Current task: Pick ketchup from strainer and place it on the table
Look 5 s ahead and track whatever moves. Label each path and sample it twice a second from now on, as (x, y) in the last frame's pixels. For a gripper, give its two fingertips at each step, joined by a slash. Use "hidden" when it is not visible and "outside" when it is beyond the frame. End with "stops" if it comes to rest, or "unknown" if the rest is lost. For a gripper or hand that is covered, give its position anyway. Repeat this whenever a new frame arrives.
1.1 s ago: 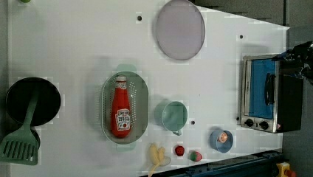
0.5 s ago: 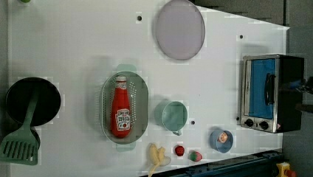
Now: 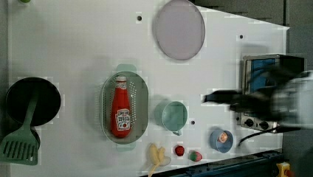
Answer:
red ketchup bottle: (121, 110) (121, 110) (121, 110) (121, 110) (121, 108) (120, 107) (124, 111) (140, 106) (179, 70) (230, 48) (253, 56)
robot gripper: (224, 101)/(243, 109) (162, 128)/(183, 132) (132, 125)/(153, 128) (120, 121)/(140, 123) (113, 116)/(133, 117) (111, 111)/(129, 112) (115, 116)/(134, 117) (128, 111)/(150, 114) (165, 75)/(187, 83) (219, 50)/(237, 60) (243, 58)/(259, 66)

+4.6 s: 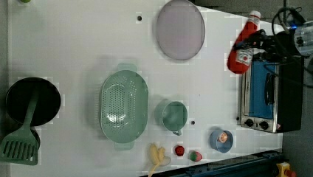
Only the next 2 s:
red ketchup bottle: (244, 45) (255, 60) (237, 69) (219, 77) (203, 84)
robot gripper: (234, 46)/(251, 56) (245, 62)/(261, 70) (229, 69)/(244, 77) (213, 76)/(226, 84) (200, 81)/(212, 90)

